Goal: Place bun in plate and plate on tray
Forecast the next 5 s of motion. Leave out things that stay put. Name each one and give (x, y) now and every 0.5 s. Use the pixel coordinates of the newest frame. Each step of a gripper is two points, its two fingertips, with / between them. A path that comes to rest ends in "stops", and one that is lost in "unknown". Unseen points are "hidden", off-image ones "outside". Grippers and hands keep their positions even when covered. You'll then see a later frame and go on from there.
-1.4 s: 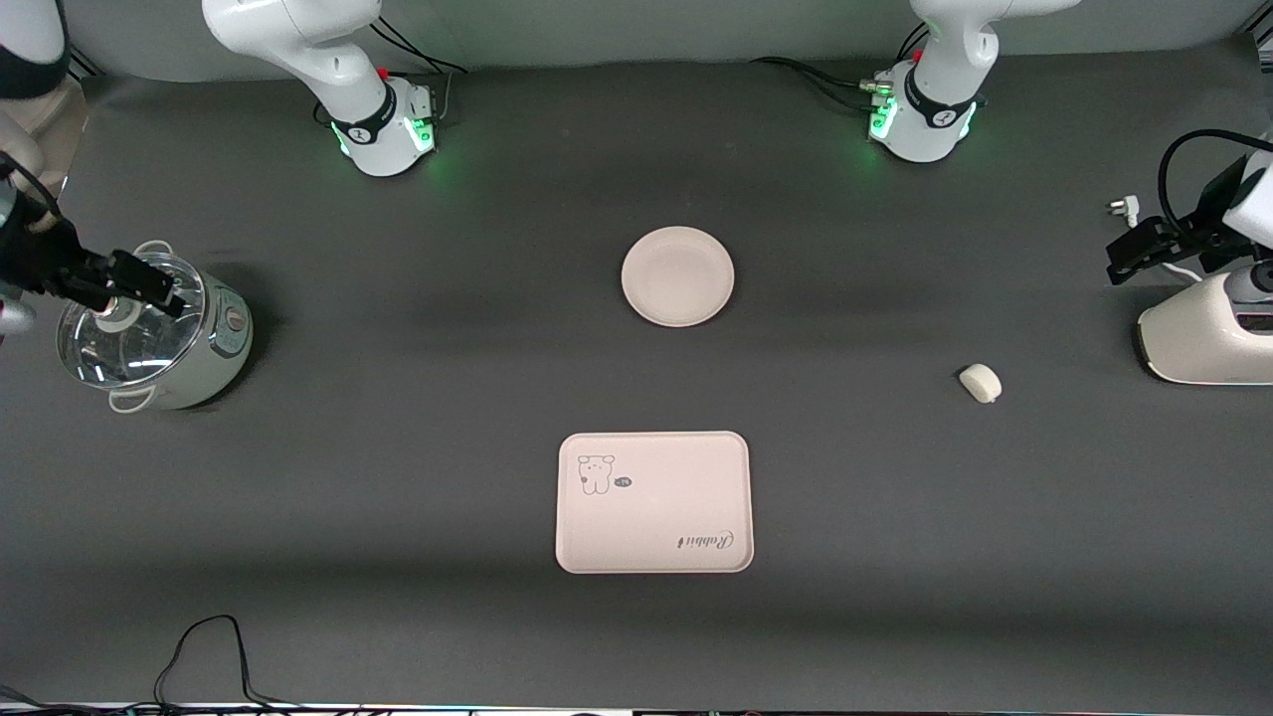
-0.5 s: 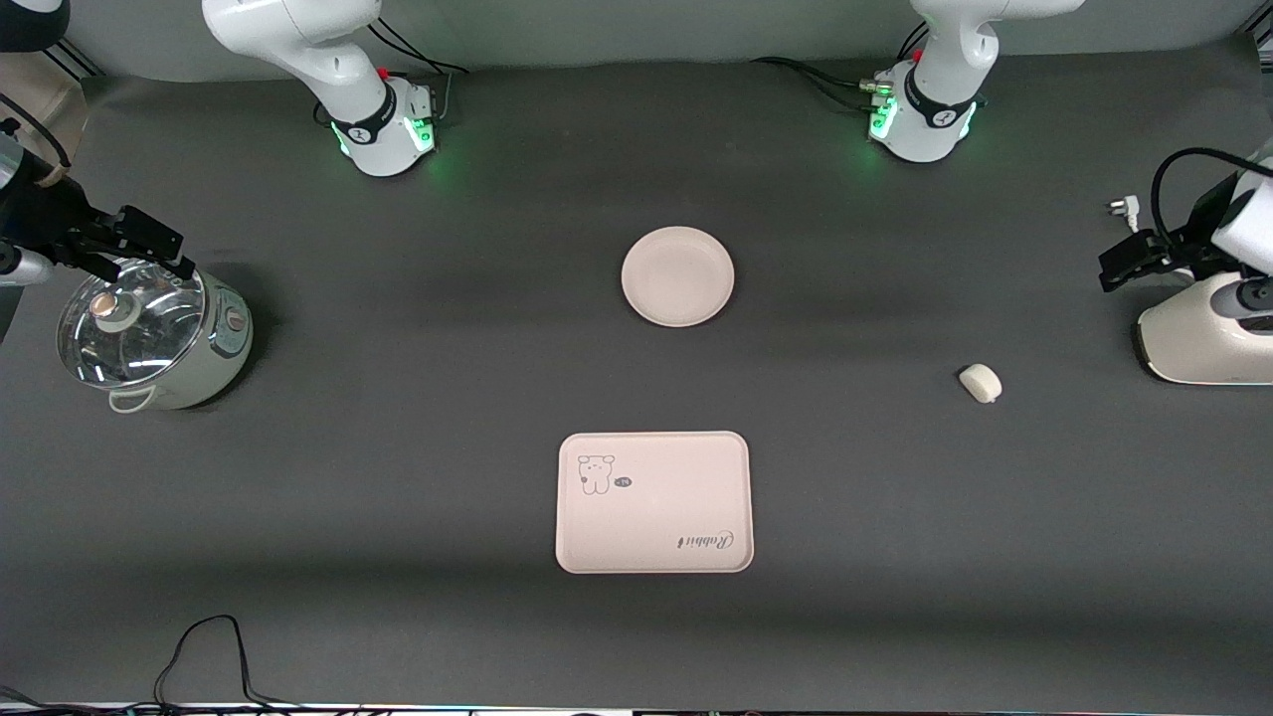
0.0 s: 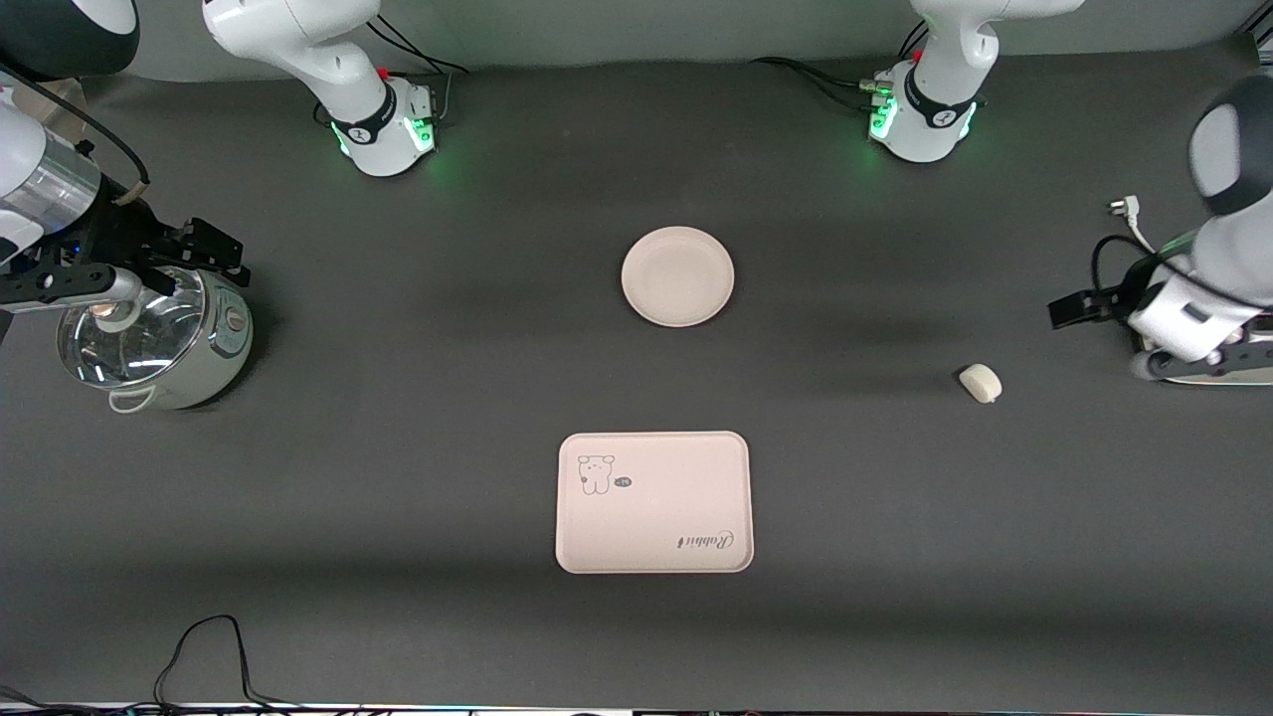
white bun: (979, 382) (979, 382) (979, 382) (979, 382) (991, 376) (1003, 369) (1062, 324) (1098, 271) (1006, 265) (872, 267) hidden
robot's left gripper: (1056, 322)/(1129, 313) (995, 365)/(1051, 355) (965, 388)/(1014, 376) (960, 390)/(1009, 378) (969, 388)/(993, 383) (984, 385)/(990, 384) (1062, 336)/(1070, 334) (1135, 269)/(1146, 268) (1052, 269)/(1063, 266) (873, 272)/(883, 269) (763, 286)/(773, 283)
robot's right gripper: (176, 289)/(246, 281) (202, 289)/(273, 277) (209, 294)/(279, 282) (247, 297)/(311, 282) (285, 304)/(351, 286) (291, 301)/(358, 283) (305, 313)/(370, 292) (322, 318)/(386, 296) (324, 319)/(387, 298) (326, 320)/(389, 299) (411, 320)/(472, 296)

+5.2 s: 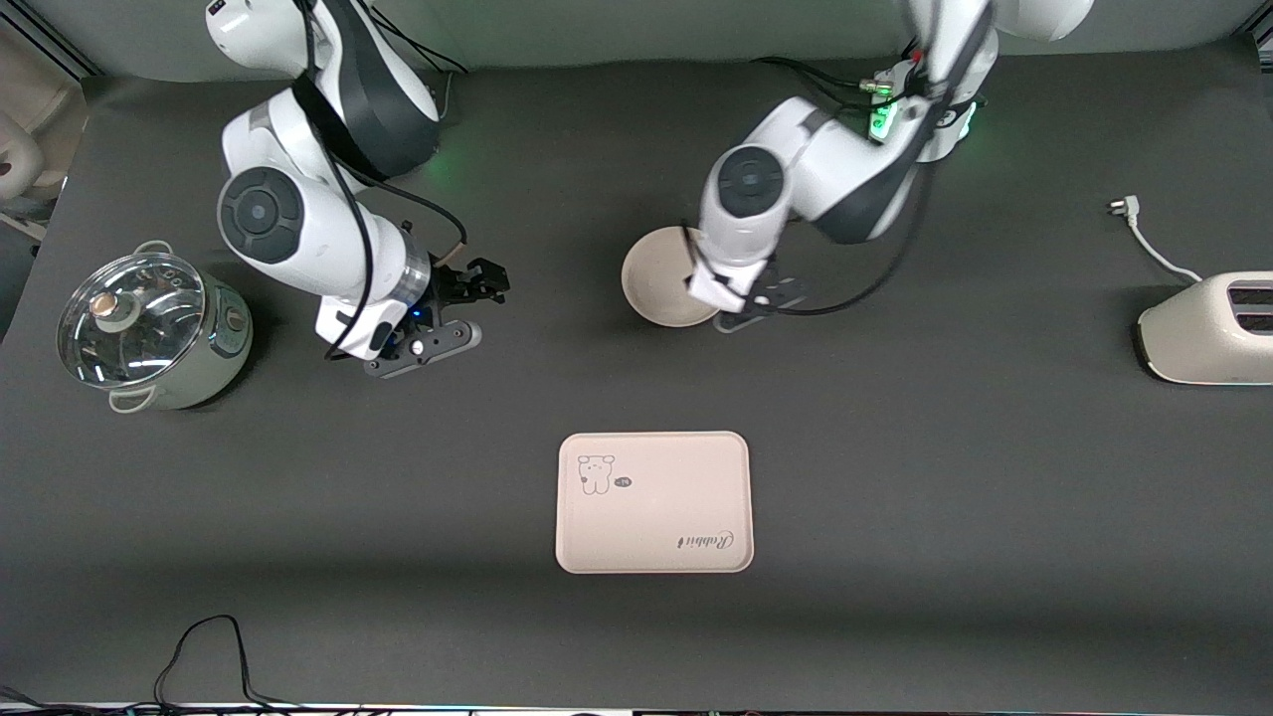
white bun: hidden hidden hidden hidden hidden (680, 292) (680, 292) (675, 301) (680, 306) (707, 304) (717, 370)
round white plate: (676, 276) (676, 276) (676, 276) (676, 276) (676, 276) (676, 276) (676, 276) (676, 283) (682, 288) (711, 285) (721, 348)
robot's left gripper: (719, 288)/(728, 284) (673, 295)/(683, 290) (666, 299)/(690, 286) (664, 305)/(708, 279) (783, 363)/(832, 331) (958, 395)/(1018, 371) (1082, 350)/(1155, 337) (1115, 327)/(1197, 314) (1114, 324)/(1196, 311) (1116, 322)/(1198, 309) (1129, 315)/(1213, 304)
robot's right gripper: (439, 320)/(499, 298) (469, 335)/(524, 319) (509, 322)/(562, 309) (548, 312)/(600, 298) (572, 304)/(623, 292) (594, 300)/(642, 292) (602, 295)/(641, 288) (621, 296)/(627, 295) (628, 296)/(631, 295) (655, 287)/(658, 287) (658, 345)/(662, 344)

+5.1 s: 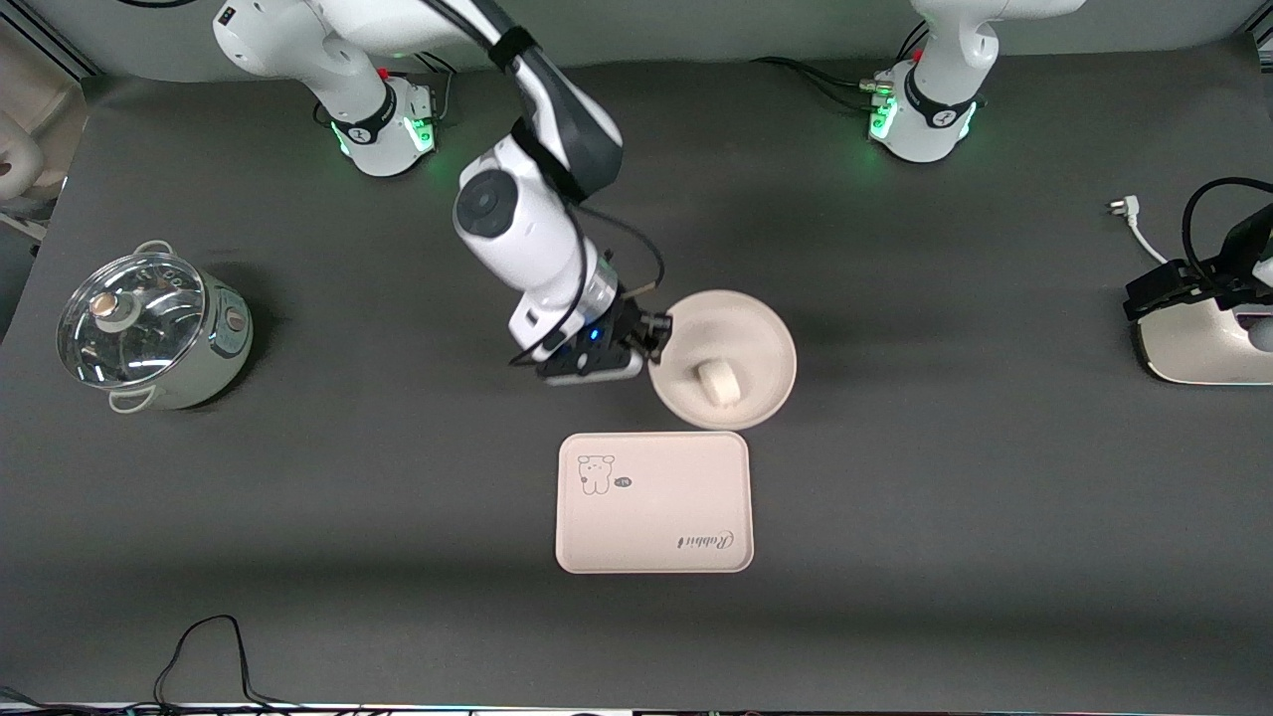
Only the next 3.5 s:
white bun: (718, 382) (696, 434) (673, 487) (657, 519) stops
round white plate: (722, 360) (700, 412) (677, 465) (662, 497) stops
robot's left gripper: (1132, 313)/(1216, 303) (1131, 311)/(1214, 302) (1123, 312)/(1205, 304) (1113, 306)/(1195, 299) (1104, 306)/(1185, 298) (1073, 308)/(1153, 298) (1068, 309)/(1147, 301) (1086, 318)/(1164, 309)
robot's right gripper: (654, 362)/(657, 361) (612, 458)/(616, 458) (603, 492)/(606, 492) (600, 496)/(603, 496) (584, 499)/(614, 500) (564, 498)/(618, 495) (422, 420)/(489, 411) (283, 340)/(359, 332)

